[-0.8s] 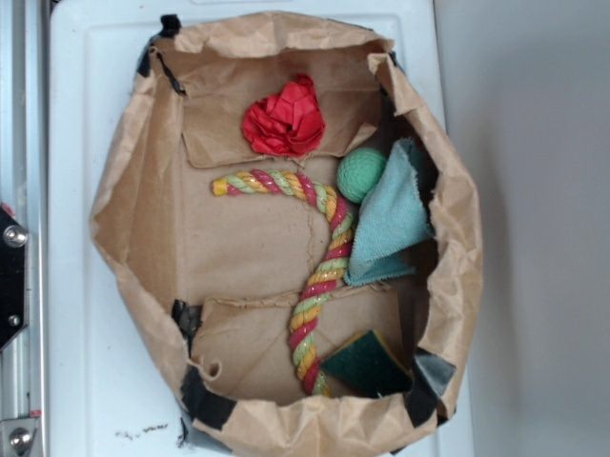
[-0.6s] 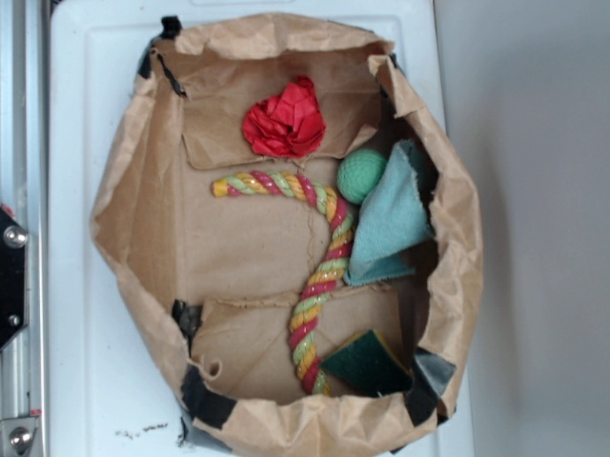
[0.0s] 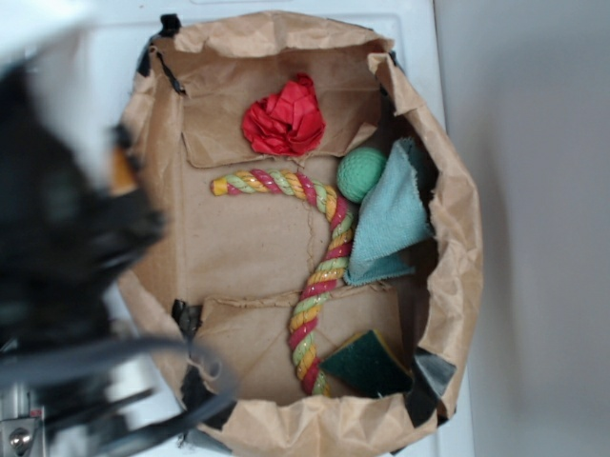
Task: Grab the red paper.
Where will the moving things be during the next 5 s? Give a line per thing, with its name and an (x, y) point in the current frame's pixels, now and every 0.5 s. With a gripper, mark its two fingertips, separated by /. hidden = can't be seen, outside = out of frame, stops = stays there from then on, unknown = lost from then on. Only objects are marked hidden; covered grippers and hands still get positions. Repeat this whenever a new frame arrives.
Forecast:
black robot gripper: outside (221, 210)/(277, 260) (237, 205)/(292, 253) (279, 165)/(340, 205) (287, 136)/(352, 172) (281, 115)/(350, 150) (275, 96)/(345, 128) (274, 84)/(341, 112) (281, 88)/(347, 119) (274, 94)/(339, 127) (268, 100)/(331, 134)

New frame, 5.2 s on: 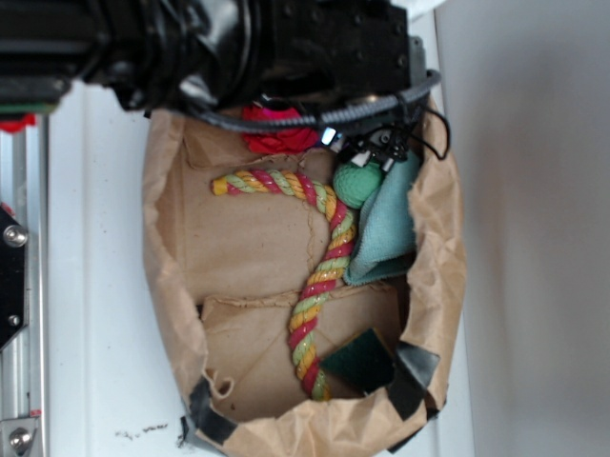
red crumpled paper: (282, 119) (283, 119) (284, 119) (287, 118) (301, 109) hidden hidden (295, 110) (244, 141) (237, 172) (254, 212)
green ball: (359, 182) (359, 179) (359, 176) (366, 169) (379, 157) (381, 152) hidden (371, 152) (362, 175) stops
light blue cloth: (390, 221) (389, 219) (389, 217) (383, 219) (382, 217) (381, 218) (373, 215) (370, 212) (349, 234) stops
black robot gripper: (266, 102)/(328, 137) (238, 119)/(301, 150) (211, 136)/(274, 163) (261, 121)/(322, 149) (284, 97)/(343, 128) (291, 96)/(338, 123) (293, 99)/(319, 118) (290, 96)/(316, 113) (241, 123)/(268, 141) (235, 146)/(260, 170) (260, 188)/(276, 220)

